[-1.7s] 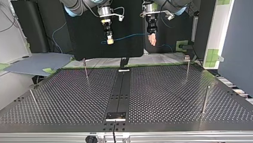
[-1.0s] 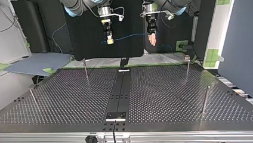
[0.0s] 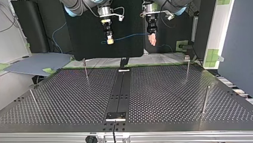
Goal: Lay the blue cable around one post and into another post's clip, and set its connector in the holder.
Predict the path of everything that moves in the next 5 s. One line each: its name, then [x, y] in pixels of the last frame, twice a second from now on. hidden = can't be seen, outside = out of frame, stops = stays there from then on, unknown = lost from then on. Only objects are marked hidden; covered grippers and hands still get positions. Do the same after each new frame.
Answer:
blue cable: [135, 34] [135, 34] [135, 34] [135, 34] [135, 34] [135, 34] [134, 33] [134, 32] [133, 31] [132, 34] [131, 42]
robot's left gripper: [152, 39] [152, 39] [152, 39] [152, 39] [152, 39] [151, 37] [151, 36] [151, 36] [151, 36] [145, 38] [149, 41]
robot's right gripper: [111, 41] [111, 41] [111, 41] [111, 41] [111, 41] [111, 41] [111, 41] [110, 38] [110, 37] [108, 41] [106, 51]

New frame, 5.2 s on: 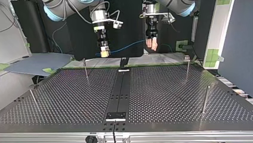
blue cable: [131, 45] [140, 50] [149, 56] [159, 61] [167, 68] [174, 74] [183, 78] [190, 80] [193, 87] [194, 97] [192, 99]
robot's left gripper: [151, 43] [160, 52] [183, 64] [208, 71] [217, 78] [225, 87] [233, 87] [241, 97] [241, 107] [234, 104] [230, 102]
robot's right gripper: [106, 54] [110, 59] [116, 63] [126, 65] [132, 72] [136, 80] [147, 83] [157, 84] [159, 89] [155, 103] [153, 106]

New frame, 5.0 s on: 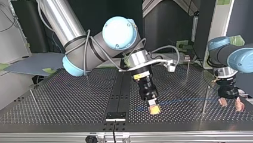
blue cable: [192, 99] [186, 96] [177, 97] [172, 96] [168, 94] [164, 93] [162, 93] [160, 94] [158, 90] [157, 84] [156, 78]
robot's left gripper: [230, 102] [223, 98] [218, 97] [217, 97] [218, 97] [217, 98] stops
robot's right gripper: [153, 106] [143, 103] [130, 95] [113, 96] [101, 92] [91, 86] [83, 81] [74, 75] [68, 69] [69, 58] [65, 50]

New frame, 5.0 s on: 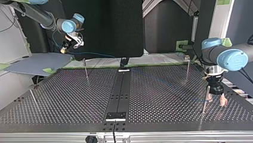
robot's right gripper: [65, 50] [59, 45] [51, 54] [65, 59] [72, 52] [71, 48] [69, 50] [77, 55] [75, 52] [73, 53] [68, 53]

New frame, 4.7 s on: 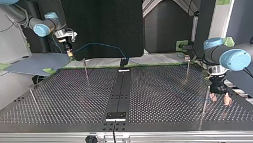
blue cable: [157, 75] [155, 76] [153, 77] [152, 78] stops
robot's left gripper: [220, 97] [219, 97] [217, 97] [215, 94] [216, 93] [212, 88] [214, 86] [215, 84] [214, 82] [217, 82] [232, 87]
robot's right gripper: [71, 53] [65, 54] [58, 57] [54, 60] stops

